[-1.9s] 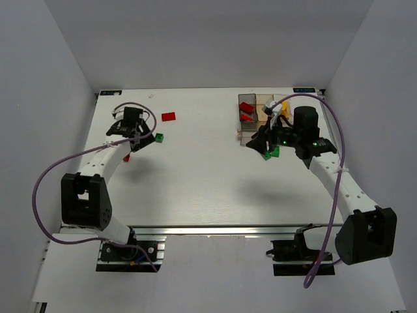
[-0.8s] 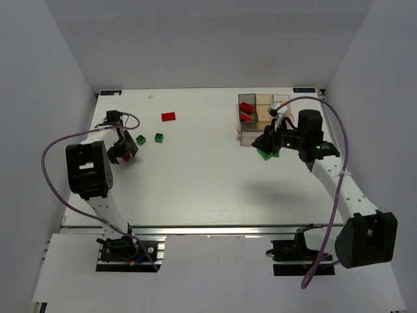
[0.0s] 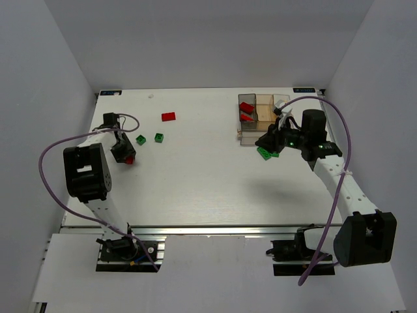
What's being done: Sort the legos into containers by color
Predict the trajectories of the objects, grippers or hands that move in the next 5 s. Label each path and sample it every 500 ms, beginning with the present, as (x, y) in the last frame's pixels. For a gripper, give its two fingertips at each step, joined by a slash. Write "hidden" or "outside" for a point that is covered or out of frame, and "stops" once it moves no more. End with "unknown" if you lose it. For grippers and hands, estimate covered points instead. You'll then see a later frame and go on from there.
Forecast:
small red brick: (130, 160) (165, 139) (205, 112) hidden (249, 107) (251, 112) (251, 114) (251, 114) hidden (251, 114) (251, 114)
robot's left gripper: (127, 161)/(134, 158) (158, 139)/(163, 135) (225, 98)/(228, 97) (241, 103)/(245, 102) (244, 102)/(249, 101) (243, 104)/(252, 103) (224, 104)/(228, 104) (169, 132)/(188, 129) (156, 116)/(169, 113) (160, 116)/(178, 113) (160, 123)/(177, 120)
robot's right gripper: (255, 142)/(258, 139) (257, 141)/(260, 138) (282, 131)/(284, 130) (289, 129)/(292, 128) (289, 131)/(292, 130) (290, 131)/(292, 130) (272, 147)/(282, 137) (250, 141)/(261, 128) (227, 125)/(227, 125) (230, 150)/(238, 136) (239, 147)/(248, 133)

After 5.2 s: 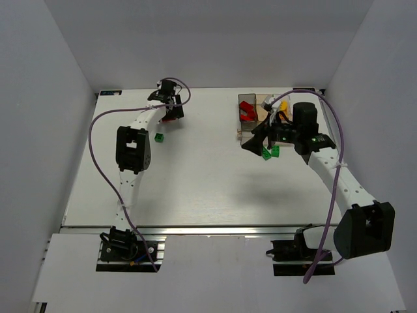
rectangular red brick: (168, 117) (170, 117) (182, 119) (222, 104) (241, 99) (245, 100) (247, 102) (247, 104) (248, 107) (250, 113) (251, 115)
robot's left gripper: (160, 121)/(177, 118) (162, 118)/(177, 116) (168, 119)/(182, 117) (226, 99)/(232, 105) (240, 100)/(246, 108) (244, 93)/(252, 102) (242, 101)/(250, 109) (242, 102)/(251, 109) (241, 102)/(251, 109) (241, 102)/(251, 110) (217, 109)/(224, 110)
robot's right gripper: (241, 145)/(251, 132) (246, 142)/(256, 130) (253, 138)/(259, 130) (277, 128)/(277, 128) (287, 127)/(287, 127) (288, 128)/(288, 128) (289, 128)/(289, 128) (291, 128)/(291, 128) (291, 129)/(291, 129) (290, 129)/(292, 128) (283, 141)/(294, 135)

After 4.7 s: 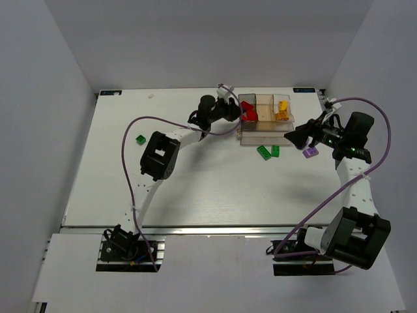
medium green brick: (276, 151) (276, 151) hidden (276, 151) hidden (277, 151) (278, 151) (279, 151) (274, 117) (268, 110) (264, 116)
robot's left gripper: (242, 109)/(244, 110) (197, 118)/(213, 120) (155, 142)/(176, 141) (149, 141)/(171, 139) (149, 141)/(171, 139) (149, 141)/(171, 139) (149, 141)/(171, 140) (149, 142)/(171, 141) (149, 145)/(171, 144) (150, 148)/(172, 146) (156, 143)/(173, 141)
robot's right gripper: (285, 134)/(295, 128) (284, 142)/(288, 141) (270, 157)/(283, 155) (271, 150)/(283, 150) (273, 149)/(284, 150) (272, 144)/(282, 145) (273, 147)/(282, 148) (274, 148)/(281, 147) (268, 113)/(275, 111) (261, 105)/(270, 104) (264, 113)/(266, 112)

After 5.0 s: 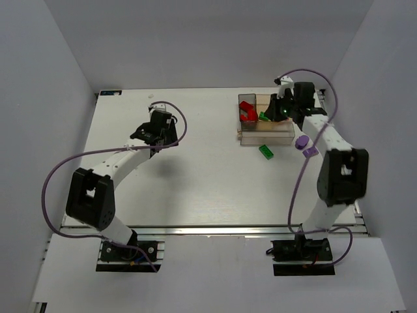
small square green brick: hidden (159, 138) (159, 138) (159, 138) (175, 134) (232, 115) (256, 99) (262, 102) (263, 103) (265, 108) (266, 111)
robot's left gripper: (157, 143)/(172, 140) (151, 136)/(170, 133) (152, 138)/(168, 136) (154, 140)/(166, 139) (166, 139)/(174, 138) (238, 110)/(242, 111) (257, 102)/(261, 102) (260, 101)/(265, 101) (263, 104)/(268, 105) (265, 108)/(269, 109) (264, 113)/(269, 114)
robot's right gripper: (264, 114)/(266, 114) (255, 159)/(264, 147) (260, 154)/(269, 140) (266, 152)/(276, 140) (275, 146)/(276, 145) (282, 144)/(292, 139) (286, 142)/(297, 138) (289, 143)/(300, 139) (293, 143)/(304, 139) (297, 143)/(307, 140) (298, 144)/(308, 141)

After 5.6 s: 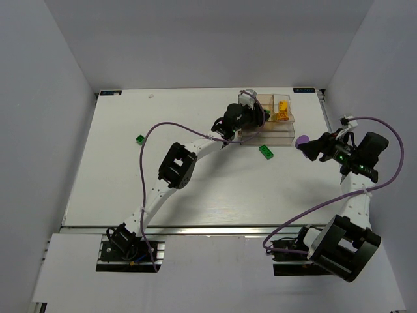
long green brick: (266, 152) (266, 152) (266, 152) hidden hidden (264, 150) (258, 145) (255, 135) (261, 110) (261, 105) (259, 107)
robot's left gripper: (264, 114)/(270, 116) (263, 113)/(271, 116) (255, 98)/(265, 102) (169, 132)/(190, 132) (152, 137)/(174, 137) (151, 137)/(174, 138) (151, 137)/(173, 138) (150, 138)/(173, 138) (146, 139)/(169, 139) (141, 142)/(163, 141) (136, 141)/(152, 137)
robot's right gripper: (299, 144)/(308, 141) (299, 145)/(309, 142) (277, 153)/(288, 145) (264, 162)/(279, 152) (259, 155)/(274, 148) (259, 157)/(271, 151) (263, 155)/(269, 152) (254, 139)/(258, 135) (261, 111)/(267, 109) (260, 109)/(275, 105) (258, 125)/(261, 122)

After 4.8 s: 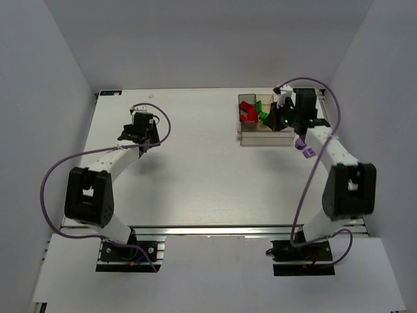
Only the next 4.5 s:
small square green brick: hidden (141, 140) (145, 140) (169, 132) (243, 105) (263, 101) (264, 104) (264, 106) (265, 108) hidden
robot's left gripper: (137, 144)/(152, 141) (136, 143)/(152, 136) (139, 142)/(146, 137) (172, 131)/(177, 128) (248, 101)/(251, 102) (263, 99)/(267, 102) (263, 102)/(268, 105) (263, 105)/(268, 108) (264, 108)/(270, 111) (264, 108)/(272, 113)
robot's right gripper: (263, 122)/(263, 122) (257, 140)/(261, 136) (263, 137)/(267, 134) (270, 136)/(284, 127) (290, 129)/(290, 129) (294, 129)/(294, 129) (297, 130)/(297, 130) (298, 130)/(298, 130) stops

